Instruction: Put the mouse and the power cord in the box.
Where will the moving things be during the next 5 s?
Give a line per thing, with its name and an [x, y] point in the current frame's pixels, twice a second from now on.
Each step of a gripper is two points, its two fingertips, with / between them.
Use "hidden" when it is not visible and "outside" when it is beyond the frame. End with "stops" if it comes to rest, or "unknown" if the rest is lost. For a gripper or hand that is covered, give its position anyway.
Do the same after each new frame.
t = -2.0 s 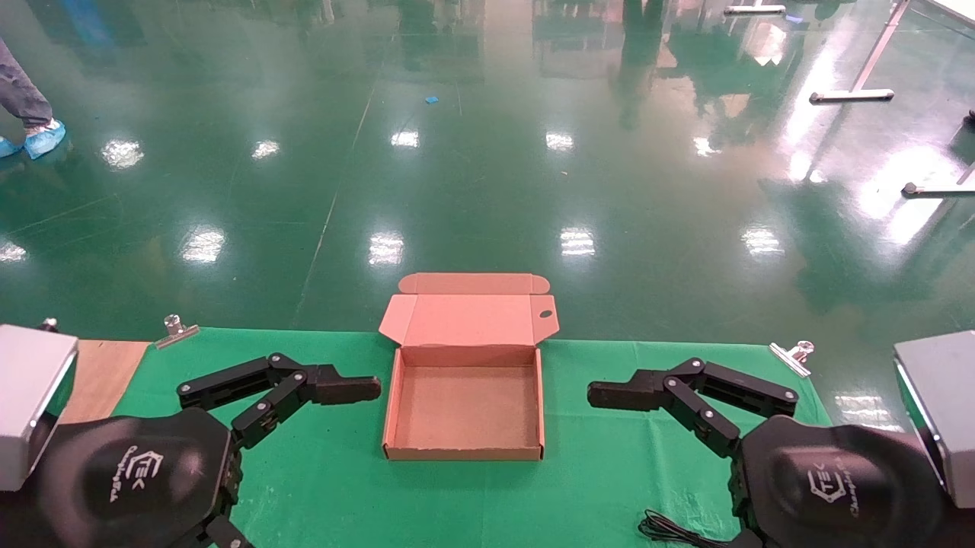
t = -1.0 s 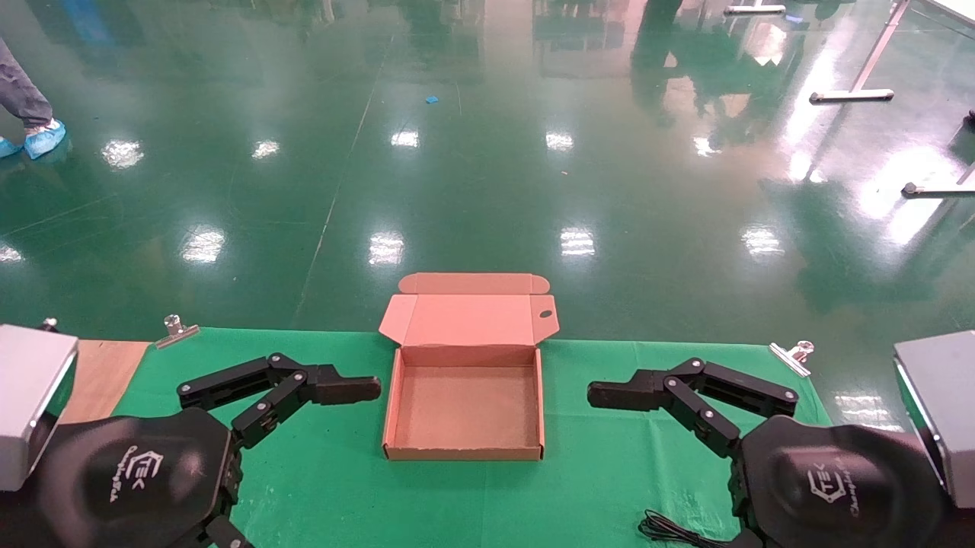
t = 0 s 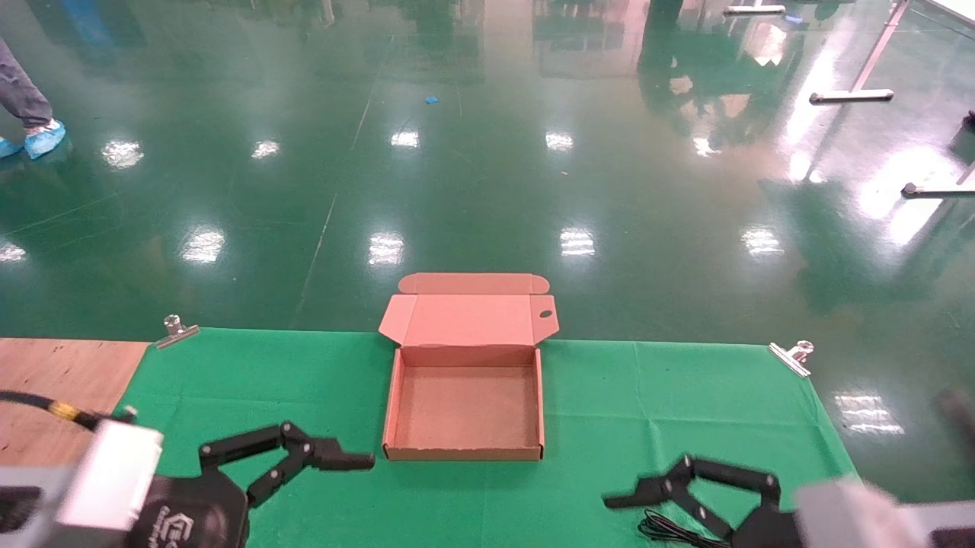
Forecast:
black wired mouse: [682, 534] [682, 534] [682, 534] [682, 534] [682, 534] [682, 534] [682, 534] [682, 534] [669, 517] [603, 415] [555, 343]
black bundled power cord: hidden hidden hidden hidden hidden hidden hidden hidden [215, 521] [259, 403] [346, 294]
robot's left gripper: outside/[357, 480] outside/[272, 528] outside/[216, 533] outside/[209, 546] outside/[196, 528] outside/[185, 531] outside/[186, 544] outside [171, 538]/[179, 523] [221, 415]/[228, 401] [335, 307]/[340, 294]
robot's right gripper: outside/[613, 540] outside outside/[698, 509] outside/[692, 514] outside/[696, 518] outside/[690, 516] outside/[688, 523] outside/[692, 538] [686, 519]/[684, 512] [647, 404]/[646, 398] [562, 308]/[561, 302]

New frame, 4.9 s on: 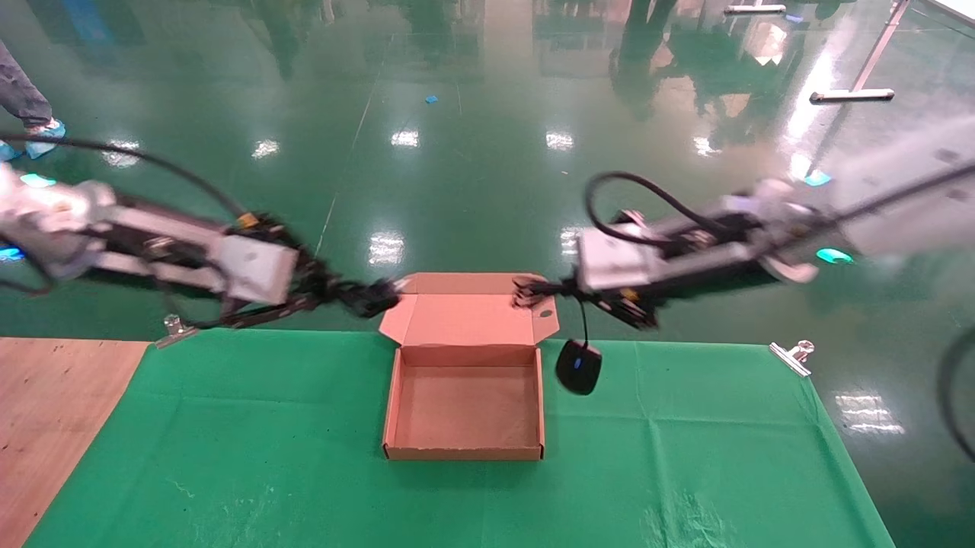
black wired mouse: [568, 346] [503, 330] [520, 333] [552, 350] [570, 360] [564, 360] [532, 358] [473, 354] [434, 362] [444, 376] [453, 381]
black bundled power cord: [335, 292] [390, 300] [422, 288] [455, 344] [468, 383] [465, 404] [461, 421] stops
robot's left gripper: [314, 319]/[319, 305] [377, 303]/[382, 291] [415, 291]/[417, 280] [458, 361]/[460, 350] [466, 389]/[468, 379] [472, 401]/[474, 386] [453, 420]/[454, 386] [375, 418]/[368, 355] [303, 416]/[289, 346] [297, 433]/[283, 366] [298, 435]/[284, 368]
robot's right gripper: [578, 318]/[577, 312] [525, 303]/[524, 298] [528, 309]/[527, 303] [551, 323]/[550, 318] [565, 327]/[565, 322] [569, 332]/[568, 327] [535, 320]/[535, 315] [473, 324]/[473, 319] [429, 340]/[428, 335] [451, 363]/[451, 358] [475, 375]/[474, 370]

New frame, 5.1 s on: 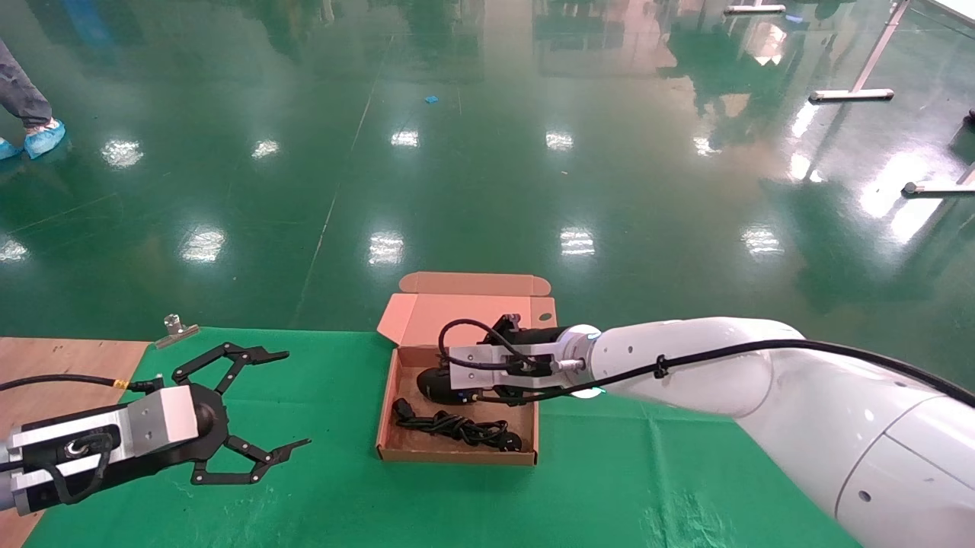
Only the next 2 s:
robot's left gripper: [298, 435]/[284, 368] [300, 433]/[285, 366] [313, 415]/[295, 344] [329, 406]/[310, 328] [344, 429]/[330, 335]
robot's right gripper: [475, 376]/[474, 369] [475, 386]/[473, 365] [463, 439]/[470, 391] [458, 466]/[478, 400] [489, 475]/[511, 395]

